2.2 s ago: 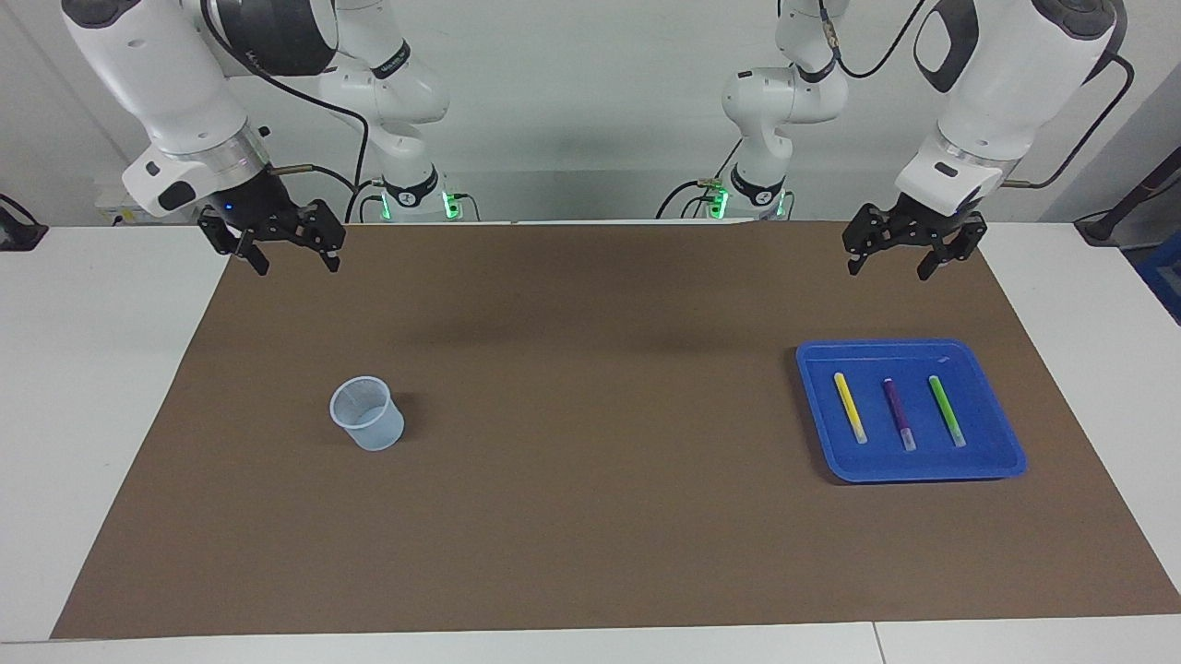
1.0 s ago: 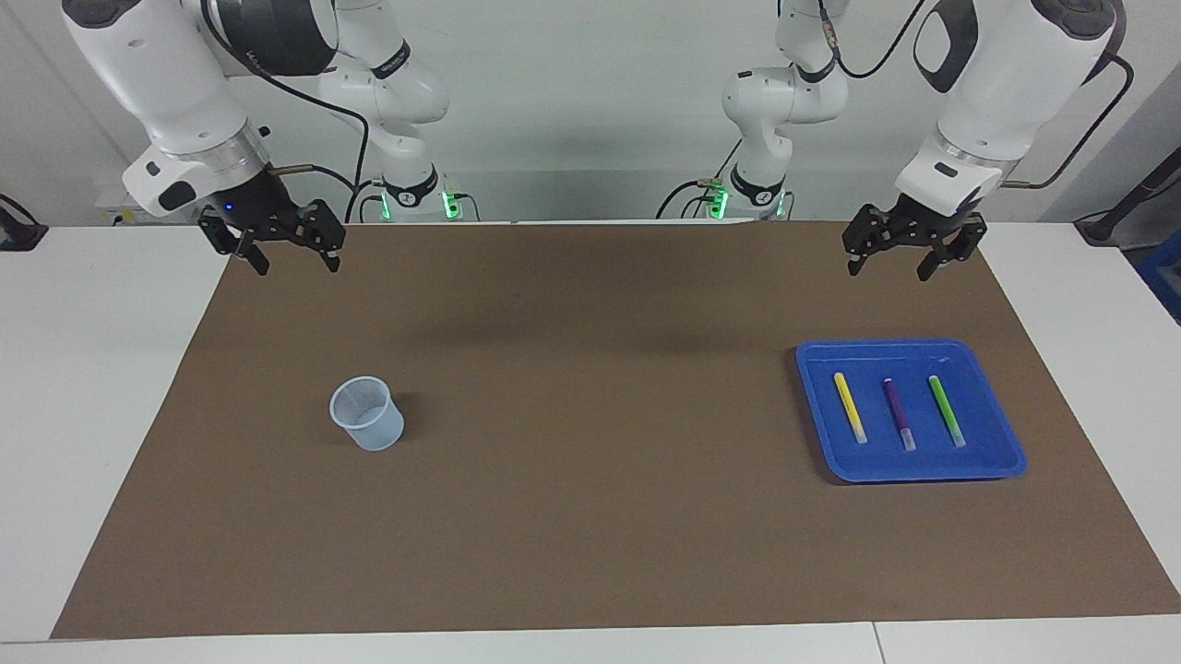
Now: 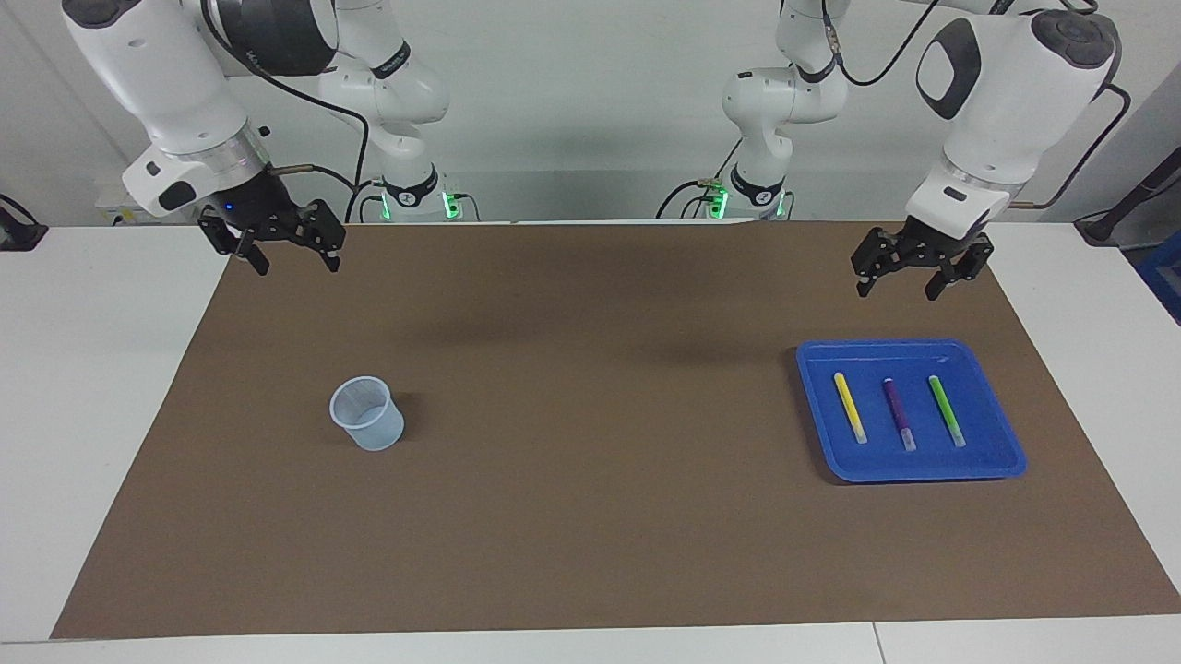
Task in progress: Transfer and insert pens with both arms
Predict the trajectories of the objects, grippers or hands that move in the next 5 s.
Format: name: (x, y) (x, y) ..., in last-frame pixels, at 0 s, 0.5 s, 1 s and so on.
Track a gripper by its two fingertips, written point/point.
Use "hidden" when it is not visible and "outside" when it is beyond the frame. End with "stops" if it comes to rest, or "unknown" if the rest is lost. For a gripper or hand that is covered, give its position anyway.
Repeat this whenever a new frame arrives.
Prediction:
yellow pen: (851, 408) (851, 408) (851, 408) (851, 408) (851, 408) (851, 408) (851, 408) (850, 408) (851, 407) (856, 403) (822, 397)
robot's left gripper: (864, 314)/(927, 316) (867, 380)/(925, 380) (846, 397)/(899, 395) (840, 408)/(887, 403) (837, 413)/(880, 408) (834, 419)/(875, 415) (837, 420)/(868, 418) (844, 421)/(857, 420) (849, 419)/(858, 418) (858, 418)/(867, 417) (826, 413)/(833, 409)

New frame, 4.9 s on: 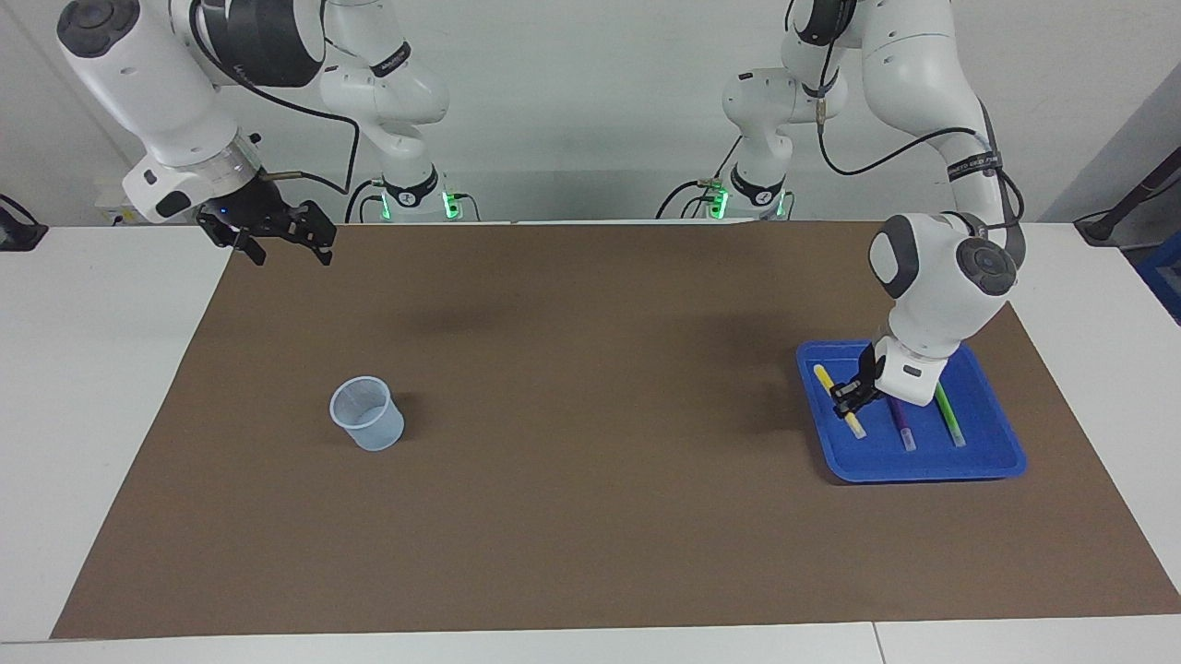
yellow pen: (840, 400) (764, 386) (693, 370) (606, 344) (546, 319) (530, 318) (516, 319) (505, 320) stops
robot's left gripper: (839, 415)/(847, 412) (765, 398)/(770, 393) (703, 384)/(705, 377) (620, 357)/(620, 349) (557, 331)/(556, 323) (528, 331)/(526, 324) (522, 330)/(520, 323) (515, 330)/(513, 324) stops
robot's right gripper: (264, 259)/(325, 259) (275, 264)/(334, 263) (329, 267)/(376, 257) (409, 284)/(450, 257) (433, 320)/(467, 289) (462, 334)/(495, 302) (465, 333)/(496, 304) (473, 328)/(493, 310) (477, 326)/(492, 312) (479, 325)/(485, 319) (478, 323)/(484, 318)

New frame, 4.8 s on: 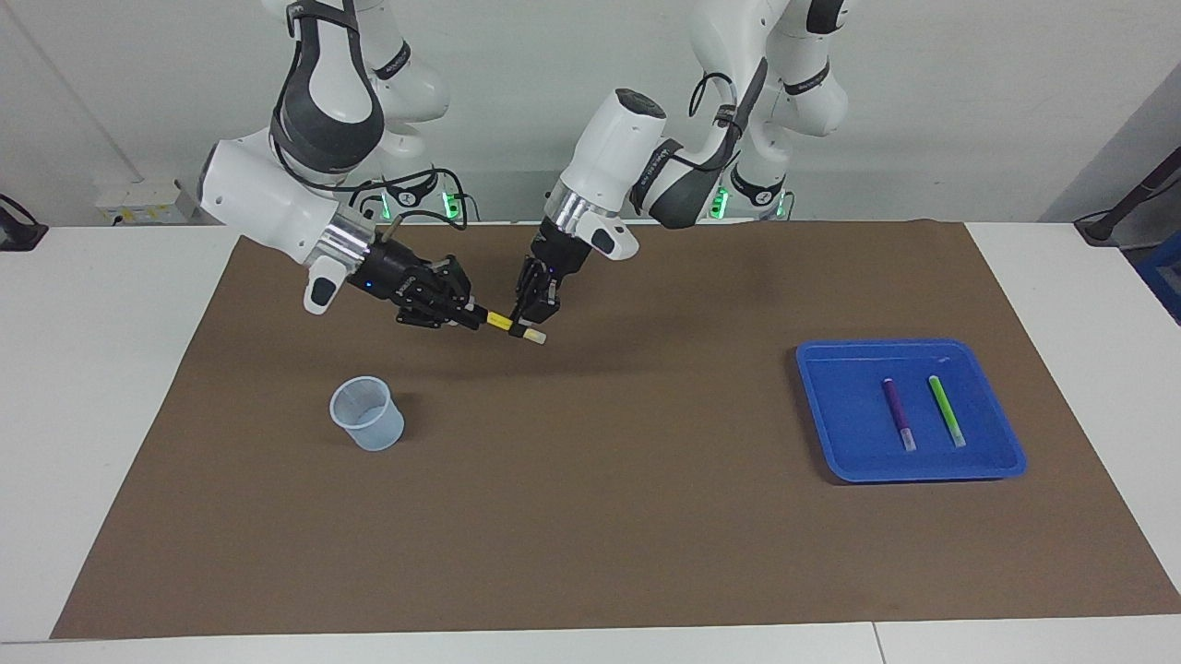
yellow pen: (504, 323) (496, 321) (449, 328) (392, 343) (352, 356) (355, 392) (361, 406) stops
robot's left gripper: (513, 335)/(512, 329) (518, 341)/(510, 312) (526, 339)/(516, 305) (569, 353)/(554, 318) (684, 355)/(674, 317) (766, 357)/(776, 322) (854, 357)/(894, 338) (880, 378)/(934, 371) (904, 420)/(959, 418) (909, 430)/(950, 429) (898, 429)/(936, 429)
robot's right gripper: (479, 324)/(485, 319) (473, 323)/(480, 317) (434, 330)/(443, 325) (356, 343)/(366, 339) (325, 349)/(336, 345) (336, 373)/(337, 373) (311, 370)/(351, 359) (272, 307)/(338, 292) (273, 297)/(340, 285) stops

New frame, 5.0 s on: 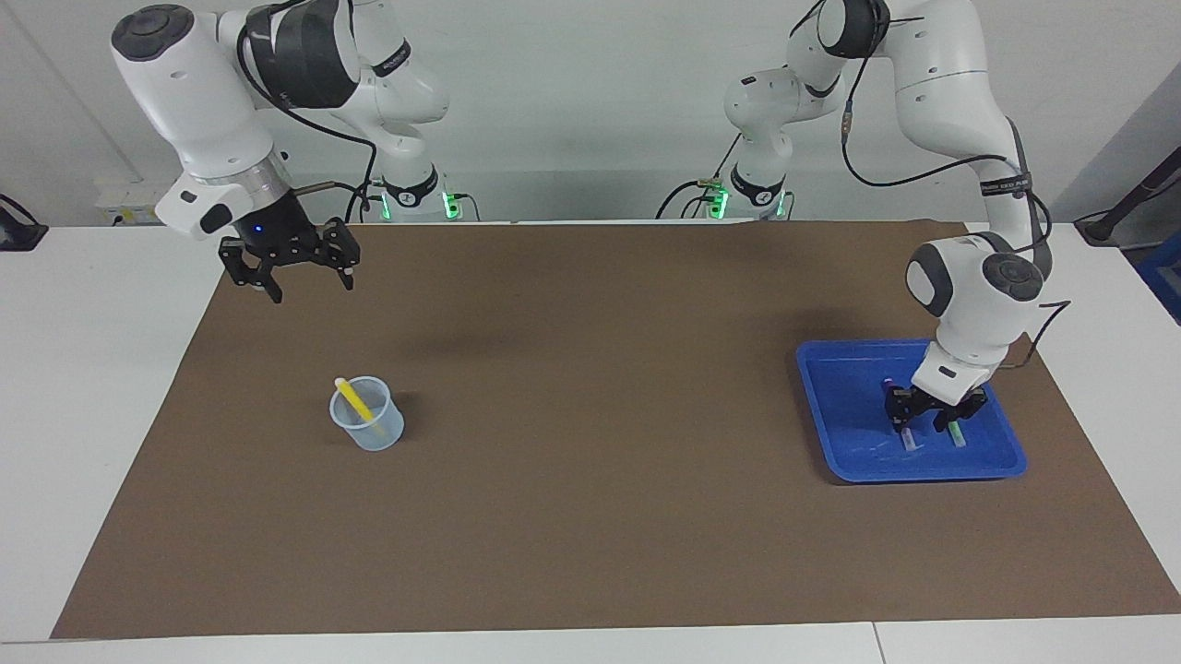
purple pen: (899, 415) (899, 415) (897, 415) (897, 412) (810, 391) (695, 361) (613, 337) (551, 315) (514, 304) (490, 299) (487, 299)
robot's left gripper: (898, 429)/(935, 429) (892, 428)/(923, 428) (897, 430)/(906, 430) (896, 427)/(905, 426) (824, 407)/(831, 404) (708, 379)/(712, 372) (612, 348)/(614, 341) (555, 326)/(556, 318) (514, 314)/(514, 307) (501, 314)/(501, 308) (498, 313)/(498, 306)
robot's right gripper: (283, 297)/(349, 285) (291, 295)/(356, 283) (289, 294)/(354, 282) (287, 293)/(351, 281) (276, 290)/(341, 280) (262, 288)/(329, 277) (319, 283)/(373, 264) (366, 275)/(411, 244) (427, 292)/(468, 256) (434, 305)/(474, 270) (446, 302)/(472, 279)

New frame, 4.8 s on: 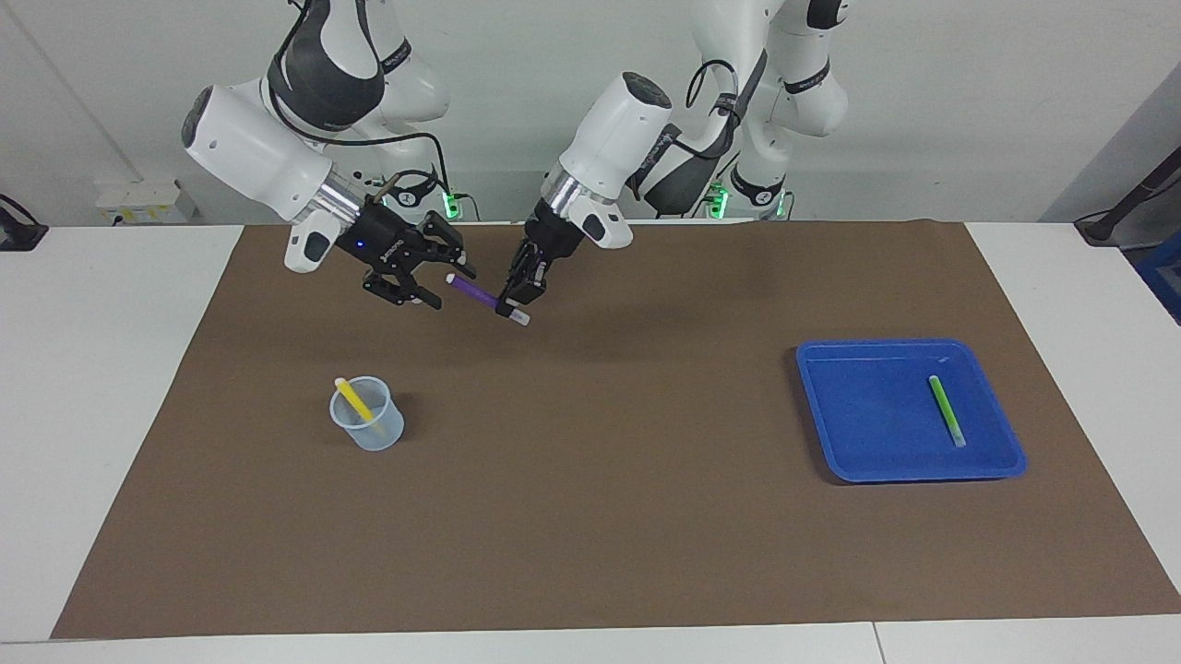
purple pen: (487, 299) (487, 299) (484, 297) (483, 297) (482, 298) (482, 299) (479, 302) (422, 324) (364, 338) (366, 380) (368, 403)
robot's left gripper: (498, 312)/(498, 306) (499, 314)/(499, 308) (495, 311)/(495, 305) (495, 311)/(495, 305) (495, 312)/(495, 306) (495, 313)/(495, 307) (500, 322)/(498, 302) (568, 352)/(561, 316) (650, 383)/(637, 343) (748, 417)/(717, 376) (772, 422)/(753, 382)
robot's right gripper: (443, 303)/(473, 277) (447, 302)/(473, 279) (459, 303)/(482, 285) (461, 303)/(481, 287) (467, 300)/(478, 290) (468, 299)/(477, 291) (460, 301)/(469, 294) (414, 322)/(425, 316) (346, 344)/(358, 340) (342, 370)/(353, 366) (331, 384)/(371, 371)

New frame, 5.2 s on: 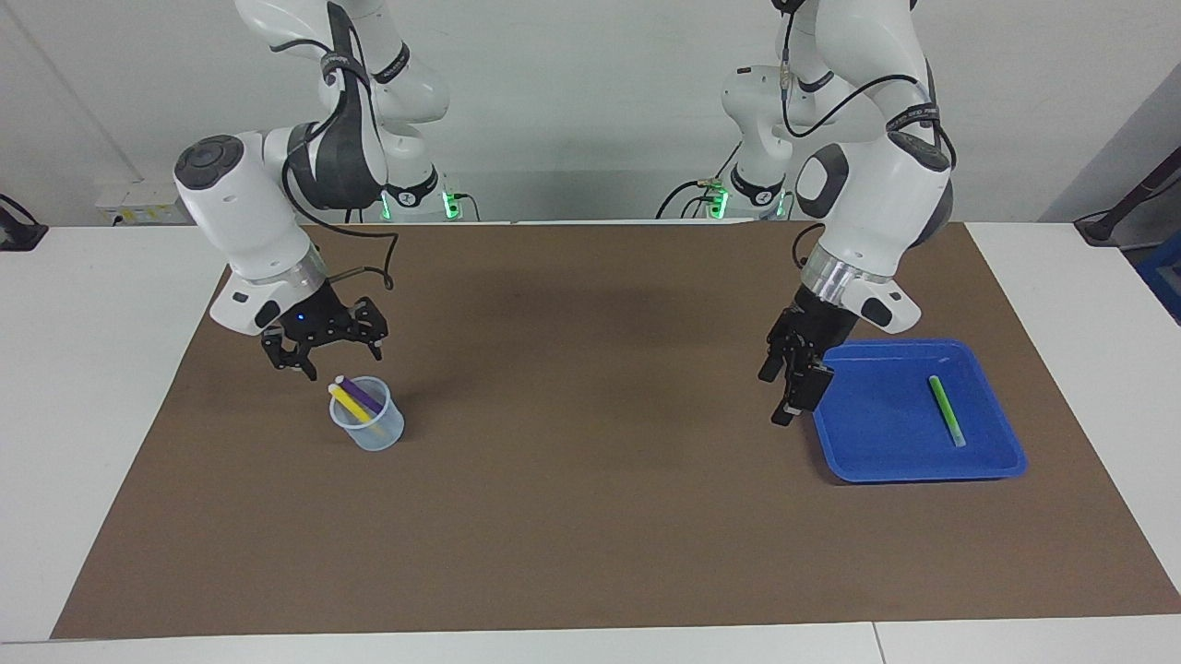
green pen: (947, 411) (947, 411) (947, 411) (947, 411) (947, 411) (947, 411) (946, 411) (944, 411) (943, 409) (941, 406) (912, 408)
robot's left gripper: (789, 422)/(775, 383) (868, 412)/(876, 380) (918, 401)/(957, 383) (947, 415)/(1002, 408) (945, 432)/(1001, 432) (929, 424)/(981, 427) (931, 424)/(968, 427) (943, 427)/(954, 427) (942, 424)/(952, 425) (947, 422)/(957, 423) (900, 425)/(908, 423)
robot's right gripper: (314, 372)/(374, 353) (265, 305)/(331, 287) (267, 295)/(333, 279) (265, 294)/(331, 279) (255, 284)/(319, 271) (256, 280)/(321, 266) stops

